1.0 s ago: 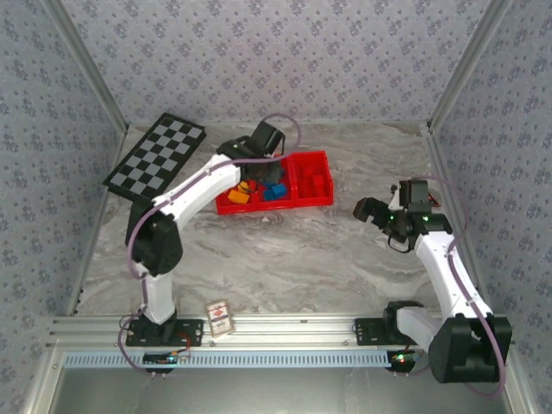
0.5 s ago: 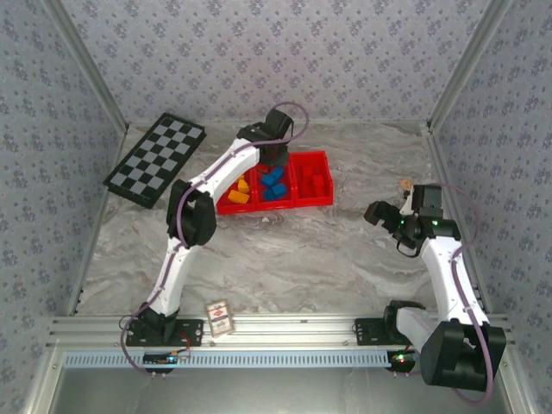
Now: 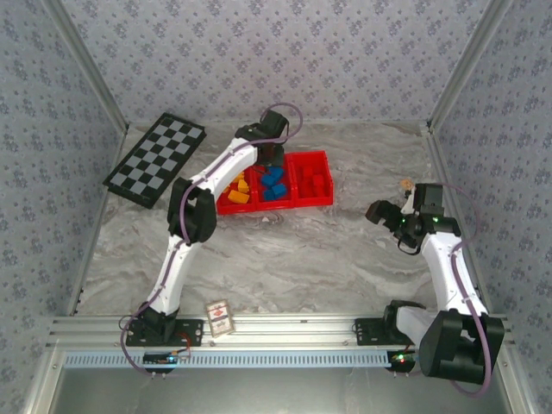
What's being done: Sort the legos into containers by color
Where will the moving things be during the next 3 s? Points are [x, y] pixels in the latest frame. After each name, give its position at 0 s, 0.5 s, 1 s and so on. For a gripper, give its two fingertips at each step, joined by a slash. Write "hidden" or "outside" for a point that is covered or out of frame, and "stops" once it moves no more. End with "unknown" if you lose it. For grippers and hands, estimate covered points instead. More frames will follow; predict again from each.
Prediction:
robot's left gripper: [263, 160]/[275, 161] [255, 164]/[276, 164] [216, 149]/[249, 148] [158, 207]/[190, 198] [144, 210]/[176, 200] [152, 208]/[182, 203] [157, 202]/[186, 199]
robot's right gripper: [371, 215]/[396, 231] [372, 214]/[396, 231] [364, 215]/[389, 230] [348, 215]/[378, 212] [367, 203]/[396, 204] [371, 198]/[400, 200] [372, 197]/[402, 199]

